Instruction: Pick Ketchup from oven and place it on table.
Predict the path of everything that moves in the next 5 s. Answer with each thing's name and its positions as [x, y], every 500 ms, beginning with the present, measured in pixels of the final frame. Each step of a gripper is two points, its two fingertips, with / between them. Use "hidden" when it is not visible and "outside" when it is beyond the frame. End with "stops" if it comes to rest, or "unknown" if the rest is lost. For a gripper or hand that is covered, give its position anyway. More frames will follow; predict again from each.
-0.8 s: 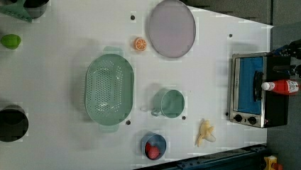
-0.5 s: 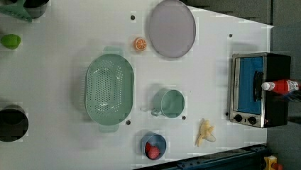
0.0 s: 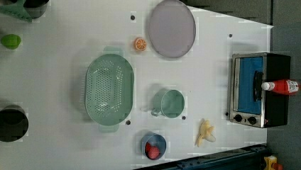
red ketchup bottle: [283, 87] [283, 87] [283, 87] [283, 87] [283, 87] [284, 88] [293, 82] hidden hidden [265, 73] [243, 80]
black robot gripper: outside outside outside outside [290, 76]/[289, 96] [289, 80]/[289, 98] [295, 75]/[295, 92] outside outside [255, 60]/[275, 79] [236, 68]/[253, 85]

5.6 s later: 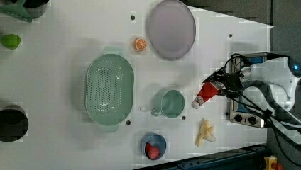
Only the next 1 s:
red ketchup bottle: [208, 93] [194, 97] [192, 94]
black robot gripper: [204, 82]/[217, 94] [193, 85]/[206, 99] [237, 62]/[246, 81]

